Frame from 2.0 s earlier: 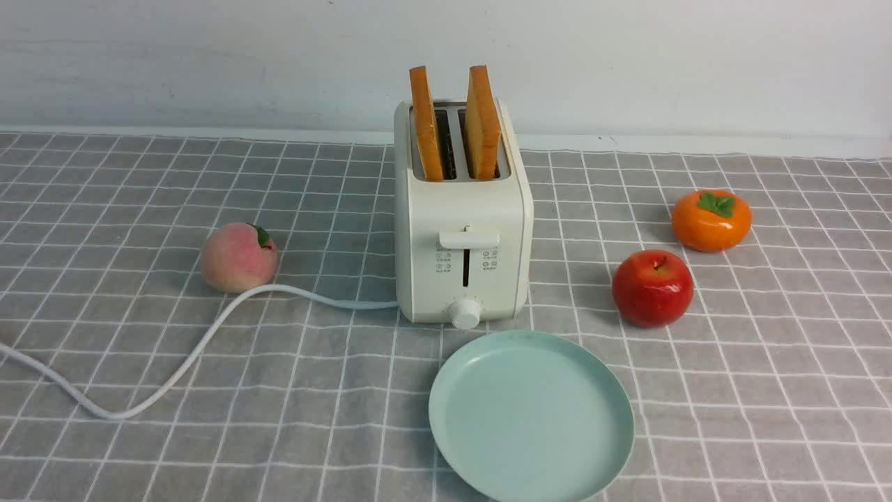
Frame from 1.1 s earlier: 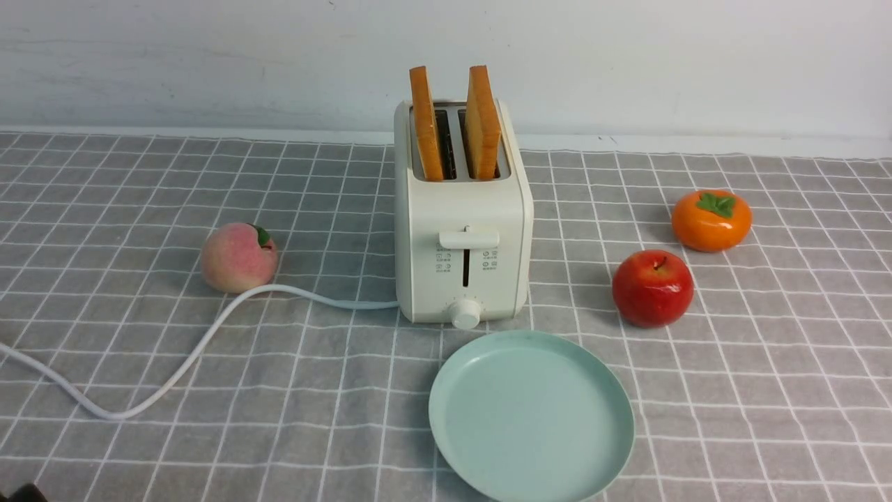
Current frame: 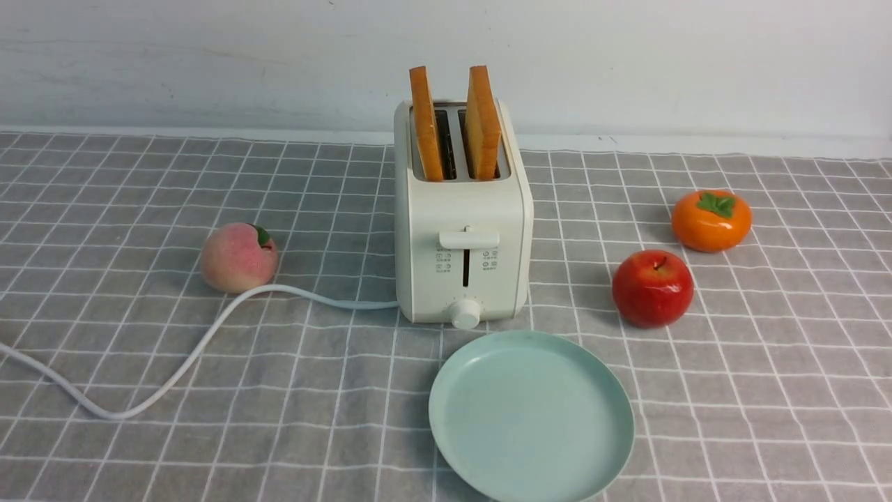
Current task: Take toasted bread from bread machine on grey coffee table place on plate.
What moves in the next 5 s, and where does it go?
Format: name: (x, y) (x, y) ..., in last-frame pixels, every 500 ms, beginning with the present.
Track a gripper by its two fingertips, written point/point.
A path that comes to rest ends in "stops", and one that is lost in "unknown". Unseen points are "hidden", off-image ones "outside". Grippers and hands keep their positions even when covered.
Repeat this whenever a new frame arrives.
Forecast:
toast slice: (482, 128) (482, 128) (482, 128) (481, 128) (475, 128) (532, 66) (599, 169) (644, 411) stops
red apple: (652, 289) (652, 289) (652, 289) (652, 289) (652, 289) (652, 289) (671, 273) (702, 248) (662, 257) (639, 259) (674, 259)
robot's left gripper: outside (12, 126)/(48, 110) (165, 391)/(197, 378) (199, 380)/(230, 365) (207, 376)/(237, 360) (208, 380)/(237, 365) (224, 379)/(252, 361) (227, 384)/(255, 365) (241, 297)/(267, 276) (341, 47)/(394, 21) (409, 138)/(452, 130)
robot's right gripper: outside outside (706, 159)/(734, 165) (503, 84)/(537, 91) (455, 115)/(488, 117) (501, 32)/(510, 33) (602, 180)/(612, 181) (502, 256)/(512, 258) (585, 145)/(598, 146) (695, 225)/(720, 218) (801, 287)/(828, 271)

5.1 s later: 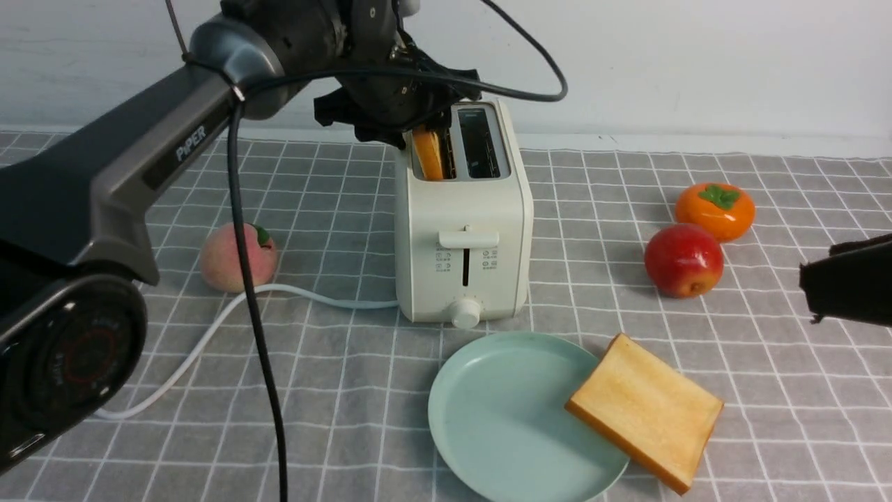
toast slice: (644, 411) (644, 411) (644, 411) (666, 420) stops
toast slice: (425, 130) (379, 6) (545, 163) (563, 363) (528, 396) stops
red apple: (683, 259) (670, 265) (644, 261) (658, 255) (663, 265) (658, 255) stops
robot's left gripper: (408, 137)/(446, 131) outside (515, 124)/(524, 120) (532, 329)/(540, 325) (464, 293)/(528, 274) (327, 214)/(381, 212) (133, 471)/(133, 471) outside outside outside outside
robot's right gripper: (806, 288)/(834, 272) (823, 252)/(854, 235) (827, 247)/(859, 230) (809, 263)/(840, 246) (799, 264)/(830, 248) (889, 310)/outside outside outside outside stops

